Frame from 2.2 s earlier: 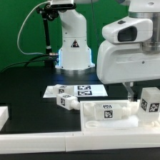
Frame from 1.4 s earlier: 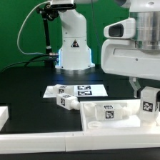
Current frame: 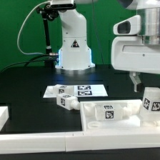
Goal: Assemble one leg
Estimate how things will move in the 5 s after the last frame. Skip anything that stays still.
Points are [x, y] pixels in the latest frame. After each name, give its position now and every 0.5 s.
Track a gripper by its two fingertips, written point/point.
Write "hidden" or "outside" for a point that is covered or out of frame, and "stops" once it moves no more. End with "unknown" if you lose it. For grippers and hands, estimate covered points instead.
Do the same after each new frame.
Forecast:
gripper: [142, 92]/outside [139, 94]/outside [147, 94]/outside [156, 95]/outside outside [144, 93]/outside [137, 98]/outside [144, 100]/[159, 101] [145, 98]/[156, 100] [147, 98]/[155, 101] [140, 97]/outside

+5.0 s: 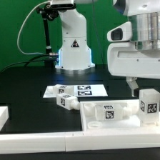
gripper: [140, 97]/outside [138, 101]/outside [146, 101]/outside [147, 102]/[158, 104] [151, 102]/[157, 105] [140, 100]/outside [136, 102]/outside [144, 101]/[158, 101] [144, 101]/[155, 103] [146, 100]/[156, 105] [138, 99]/outside

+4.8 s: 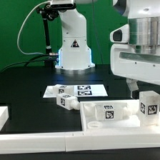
gripper: [139, 99]/outside [136, 100]/outside [141, 102]/outside [145, 101]/[159, 103] [152, 101]/[158, 105] [153, 101]/[158, 106] [145, 101]/outside [138, 103]/outside [143, 104]/outside [146, 103]/[159, 106] [150, 103]/[156, 107]

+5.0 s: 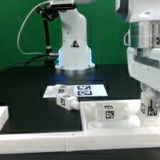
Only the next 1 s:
gripper: [150, 103]/[156, 107] [151, 104]/[151, 108] [148, 101]/[156, 109]

